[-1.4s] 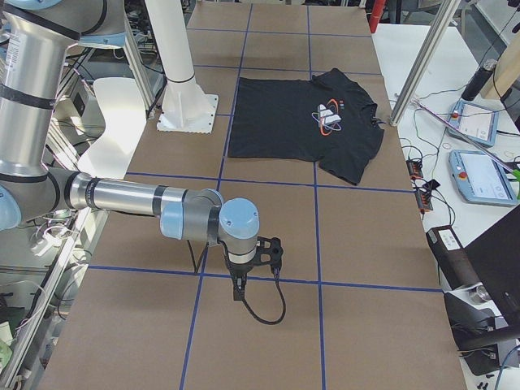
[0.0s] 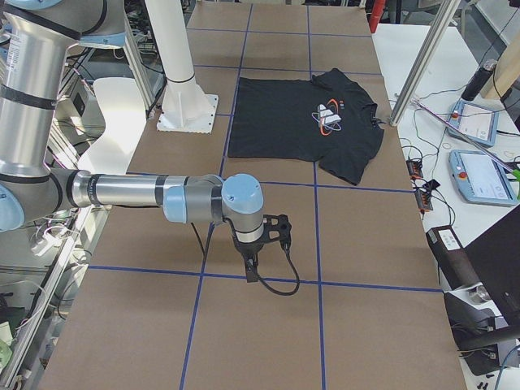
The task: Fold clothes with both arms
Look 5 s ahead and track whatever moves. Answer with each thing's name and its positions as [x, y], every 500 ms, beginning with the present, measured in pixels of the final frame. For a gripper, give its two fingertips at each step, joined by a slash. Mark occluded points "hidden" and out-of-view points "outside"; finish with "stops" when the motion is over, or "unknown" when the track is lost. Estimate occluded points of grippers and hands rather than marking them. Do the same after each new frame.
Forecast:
robot's left gripper: outside outside outside outside/[321, 7] [331, 3]/[320, 11] stops
robot's right gripper: [255, 246]/[258, 274] [276, 232]/[282, 259] [304, 212]/[312, 239] [331, 174]/[339, 196] [346, 164]/[350, 183] [347, 165]/[350, 183] [350, 169]/[353, 185] [351, 175]/[353, 188] [352, 180]/[354, 187] [356, 182]/[357, 182] [361, 163]/[361, 164]

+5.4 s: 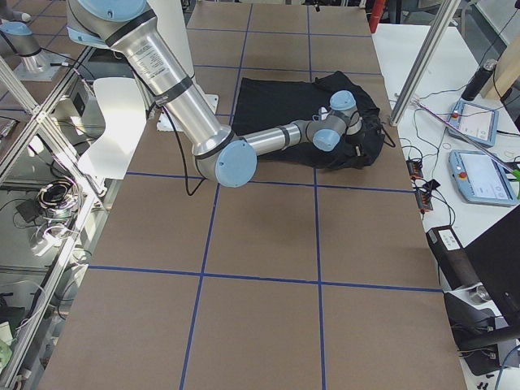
robot's left gripper: [329, 5]/[319, 13] [330, 6]/[319, 13] [330, 6]/[319, 13] [330, 6]/[319, 13] [336, 15]/[328, 22] [344, 38]/[338, 47] [341, 59]/[339, 68] [340, 67]/[339, 73] [341, 70]/[340, 75] stops
robot's right gripper: [357, 142]/[357, 142] [350, 132]/[350, 132] [350, 129]/[350, 130] [353, 120]/[351, 129] [350, 120]/[350, 134] [335, 139]/[339, 157] [316, 174]/[323, 192] [310, 180]/[317, 199] stops

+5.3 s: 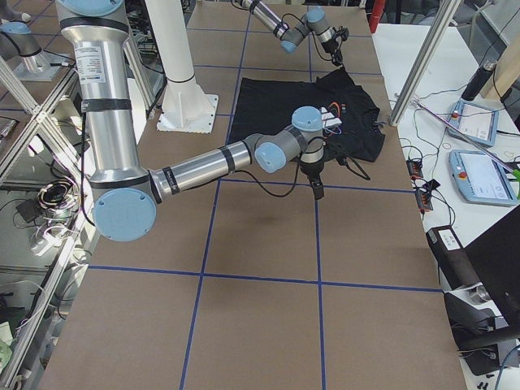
robot's left gripper: [343, 71]/[343, 71] [344, 75]/[344, 75] [341, 94]/[341, 94] [341, 96]/[341, 97] [330, 78]/[327, 85] [307, 66]/[301, 71] [281, 65]/[275, 69] [259, 73]/[254, 78] [248, 76]/[244, 82] [245, 80]/[242, 84] [244, 82]/[244, 83]
robot's right gripper: [310, 179]/[317, 198] [311, 178]/[317, 198] [311, 178]/[318, 198] [311, 177]/[318, 197] [310, 164]/[314, 183] [287, 140]/[288, 158] [258, 140]/[257, 157] [248, 147]/[246, 164] stops

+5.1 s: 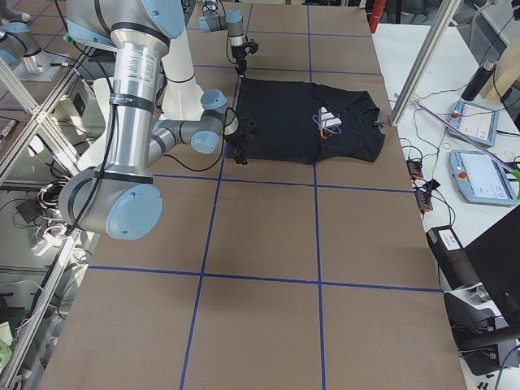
black printed T-shirt: [305, 123] [305, 123] [305, 123] [305, 123] [305, 123] [305, 123] [305, 123] [302, 121] [297, 116] [292, 115] [285, 117]
robot's left gripper: [244, 82]/[244, 82] [244, 82]/[244, 82] [245, 82]/[245, 82] [246, 82]/[246, 82] [246, 82]/[246, 82] [246, 82]/[246, 82] [246, 82]/[246, 82] [247, 77]/[247, 77] [247, 59]/[247, 59] [226, 49]/[226, 49] [220, 45]/[219, 45]
robot's right gripper: [247, 146]/[246, 163] [243, 146]/[241, 164] [236, 146]/[232, 163] [233, 146]/[229, 160] [233, 149]/[230, 161] [230, 152]/[227, 161] [227, 156]/[227, 156] [231, 149]/[231, 149] [232, 135]/[232, 136] [198, 117]/[198, 117] [201, 115]/[201, 115]

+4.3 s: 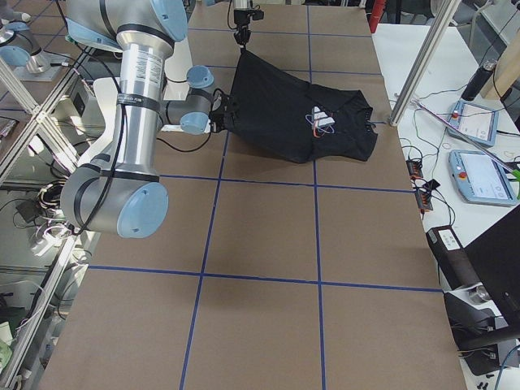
black printed T-shirt: [295, 114] [289, 116] [282, 118] [284, 119] [290, 119] [294, 119] [296, 119] [298, 119] stops
robot's left gripper: [241, 53]/[241, 53] [216, 43]/[215, 43] [239, 53]/[239, 53] [279, 55]/[278, 55] [296, 53]/[296, 53] [311, 61]/[311, 61] [323, 73]/[322, 74] [328, 79]/[327, 79] [331, 76]/[331, 76] [332, 75]/[332, 76] [331, 69]/[326, 78]
robot's right gripper: [217, 125]/[216, 126] [190, 111]/[190, 111] [222, 125]/[222, 126] [261, 137]/[261, 138] [284, 130]/[283, 130] [298, 134]/[298, 134] [309, 143]/[309, 144] [312, 155]/[312, 155] [312, 158]/[312, 158] [313, 159]/[312, 162] [317, 145]/[314, 160]

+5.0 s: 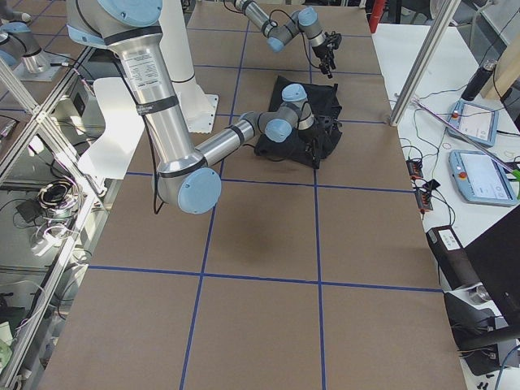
black printed T-shirt: [300, 122] [300, 122] [300, 122] [300, 122] [300, 122] [300, 122] [301, 118] [310, 105] [318, 101] [323, 102] [325, 102]
robot's left gripper: [332, 70]/[328, 78] [313, 65]/[306, 72] [292, 72]/[285, 78] [286, 78]/[279, 83] [284, 81]/[280, 85] [282, 83]/[281, 84] [288, 77]/[288, 77] [319, 66]/[319, 66] [346, 71]/[346, 72] [347, 67]/[343, 73] [341, 61]/[334, 70]
robot's right gripper: [317, 146]/[314, 160] [314, 138]/[311, 155] [313, 137]/[310, 154] [313, 137]/[310, 154] [313, 137]/[310, 154] [313, 137]/[310, 154] [312, 136]/[310, 152] [310, 132]/[308, 149] [307, 130]/[306, 147] [305, 126]/[303, 143] [307, 117]/[302, 132]

